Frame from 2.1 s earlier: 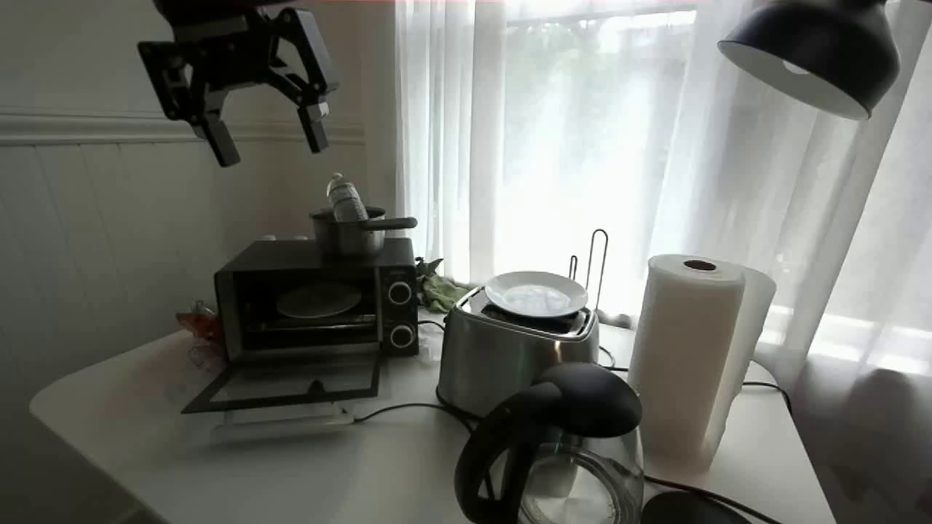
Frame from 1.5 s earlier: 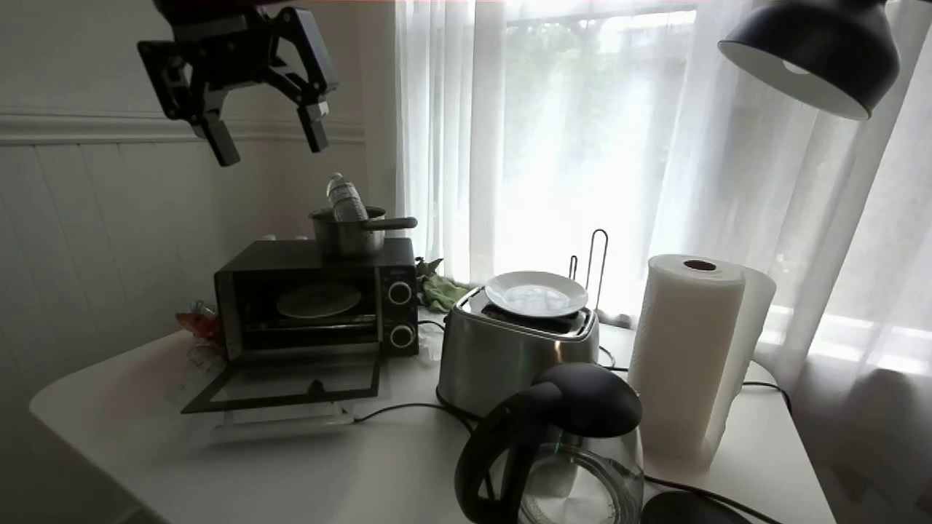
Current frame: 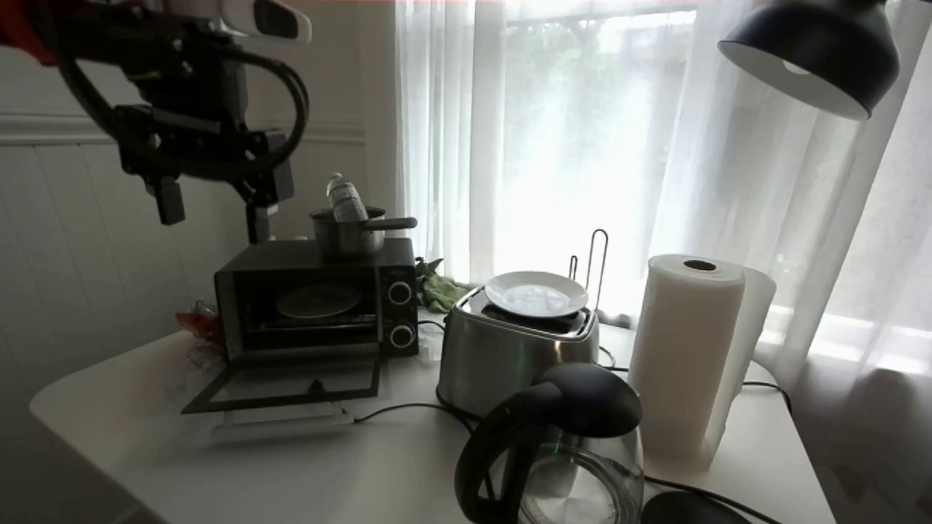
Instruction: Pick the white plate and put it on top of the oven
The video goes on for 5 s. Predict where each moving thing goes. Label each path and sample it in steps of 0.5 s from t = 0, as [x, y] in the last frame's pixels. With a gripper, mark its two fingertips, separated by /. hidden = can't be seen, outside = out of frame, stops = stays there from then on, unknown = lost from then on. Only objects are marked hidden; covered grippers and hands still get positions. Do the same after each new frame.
gripper: [259, 241]/[181, 224] [283, 287]/[228, 248] [293, 343]/[257, 293] [289, 361]/[260, 309] [298, 357]/[270, 309] [292, 359]/[272, 310] [304, 349]/[292, 301] [310, 342]/[300, 296] [311, 342]/[300, 296] [308, 338]/[297, 293] [300, 333]/[292, 291]

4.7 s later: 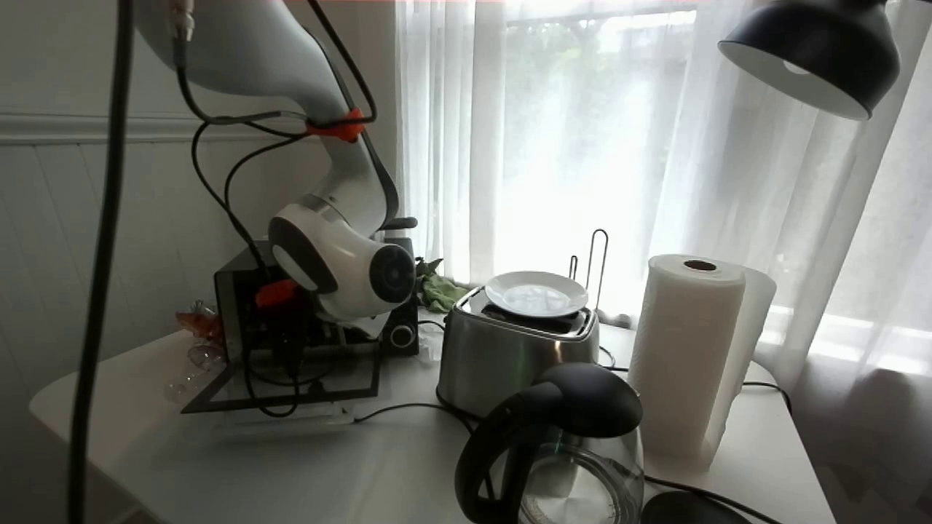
gripper: [301, 332]/[291, 288] [301, 331]/[296, 300] [311, 327]/[308, 304] [319, 322]/[319, 308] [325, 321]/[324, 306] [326, 319]/[325, 308] [326, 315]/[326, 313] [324, 314]/[324, 312] [320, 310]/[320, 308] [307, 312]/[307, 310] [292, 327]/[291, 325]

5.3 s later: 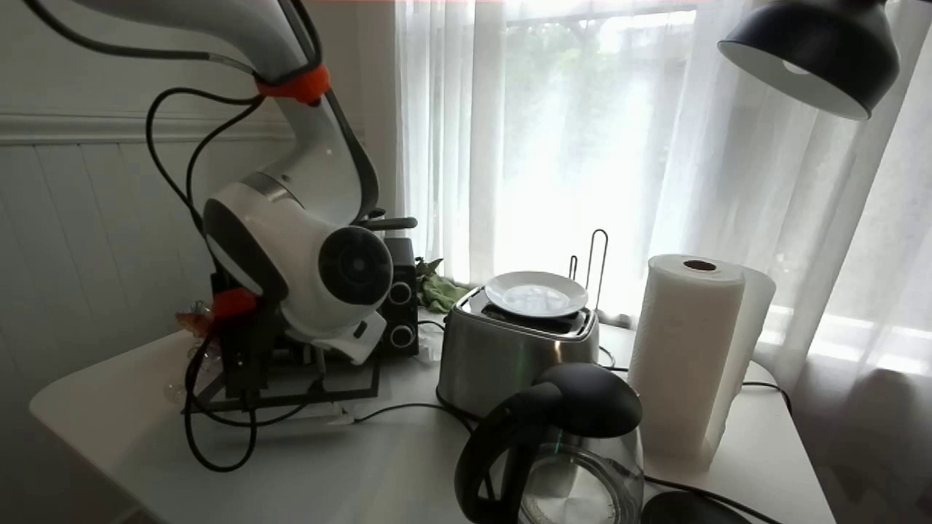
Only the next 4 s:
white plate: hidden [215, 313] [188, 277] [207, 241] [245, 243] [262, 245] [272, 247] stops
gripper: [286, 335]/[285, 333] [254, 330]/[253, 328] [236, 294]/[235, 292] [241, 259]/[240, 256] [267, 260]/[267, 258] [279, 259]/[279, 257] [282, 265]/[279, 248] [292, 265]/[283, 226] [281, 276]/[266, 234]

